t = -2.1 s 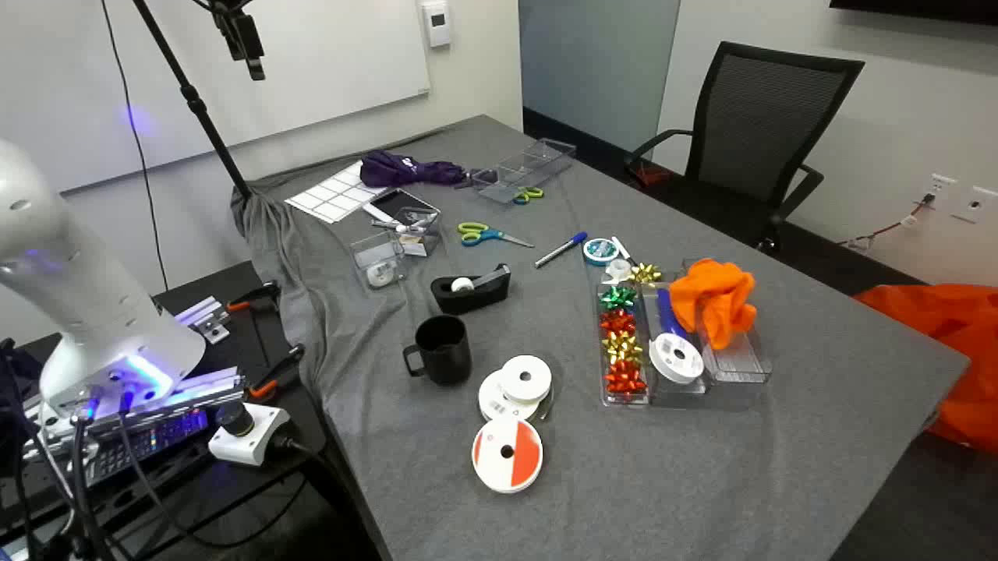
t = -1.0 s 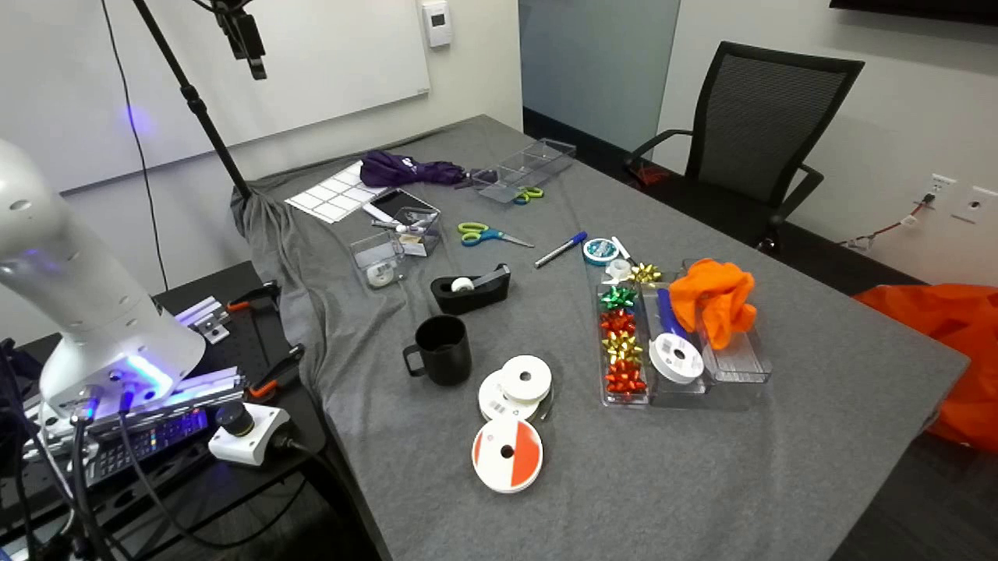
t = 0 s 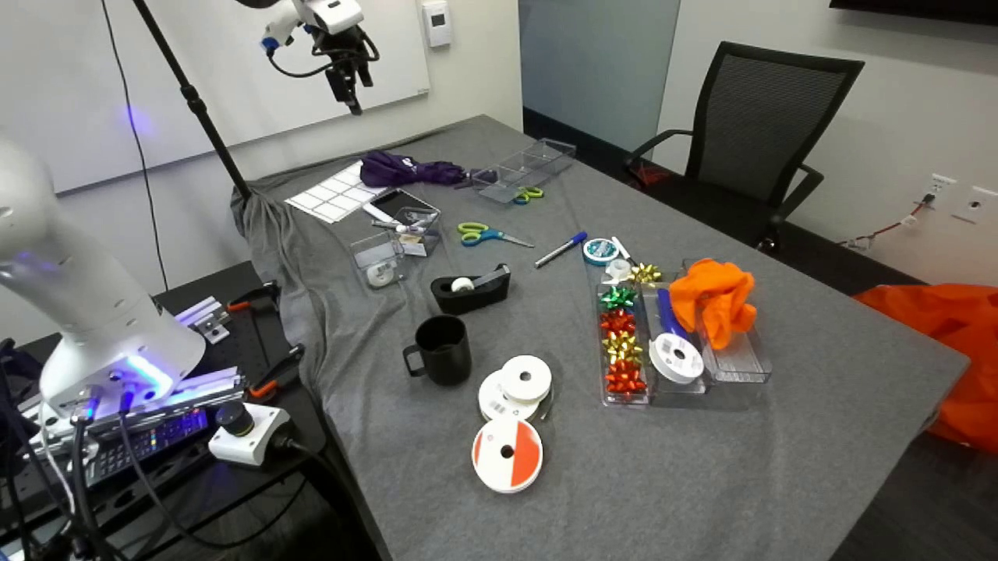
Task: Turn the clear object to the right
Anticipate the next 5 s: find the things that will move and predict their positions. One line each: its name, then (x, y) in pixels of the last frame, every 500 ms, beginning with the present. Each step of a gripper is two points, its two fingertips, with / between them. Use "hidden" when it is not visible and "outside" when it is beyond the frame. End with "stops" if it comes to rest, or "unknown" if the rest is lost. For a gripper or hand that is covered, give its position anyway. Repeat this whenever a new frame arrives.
gripper: (360, 111)/(369, 85) (398, 112)/(418, 86) (405, 111)/(426, 86) (415, 118)/(438, 96) (428, 145)/(457, 133) (443, 147)/(470, 135) (452, 147)/(477, 134) (461, 162)/(486, 150) (469, 193)/(495, 182) (472, 204)/(492, 195) (482, 199)/(488, 196)

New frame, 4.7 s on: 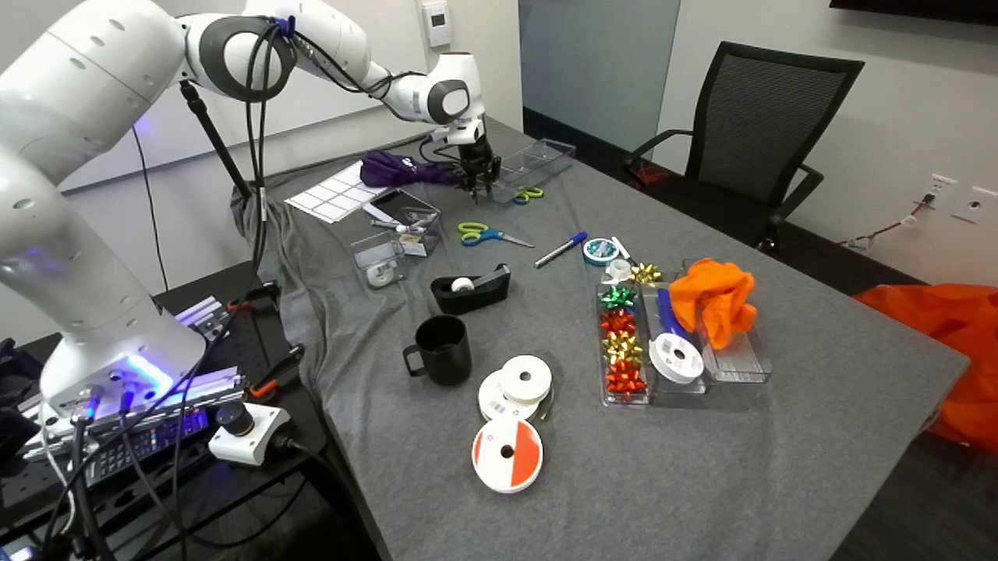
clear plastic divided tray: (527, 171) (535, 171) (541, 170) (543, 172) (521, 168) (516, 172) (512, 183) (507, 196) (502, 208) stops
gripper: (476, 202)/(490, 196) (486, 195)/(488, 194) (494, 186)/(495, 186) (485, 194)/(486, 193) (460, 182)/(461, 181) (457, 185)/(458, 185) (457, 183)/(458, 183) (454, 183)/(455, 183) (452, 197)/(453, 197) (445, 201)/(453, 203) (435, 186)/(456, 188)

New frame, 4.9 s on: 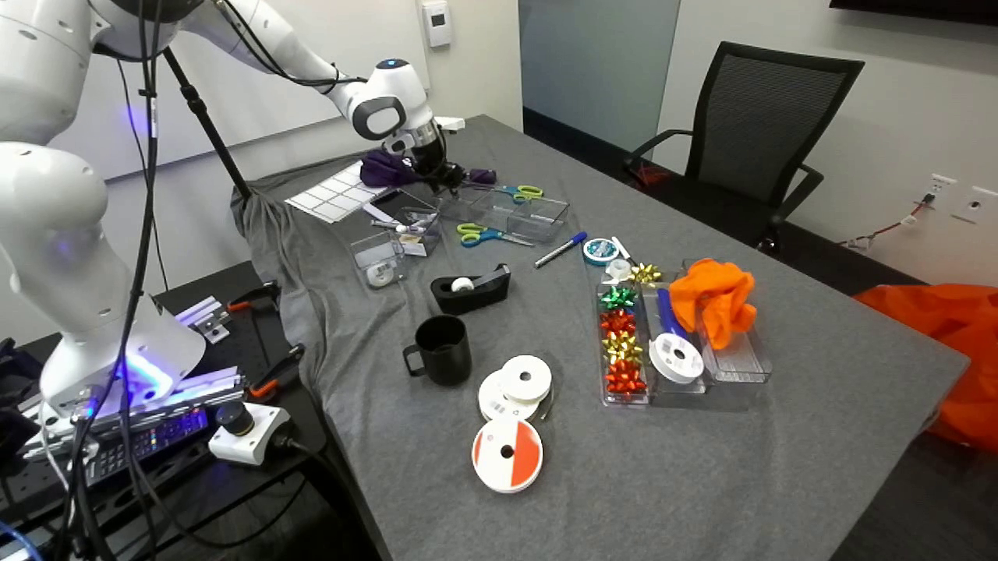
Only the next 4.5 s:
gripper: (439, 194)/(456, 196) (426, 163)/(452, 167) (412, 152)/(442, 159) (414, 183)/(442, 197) (411, 192)/(437, 209) (418, 193)/(441, 212) (433, 194)/(455, 212) (445, 191)/(466, 207) (439, 193)/(462, 209) (424, 178)/(448, 191)

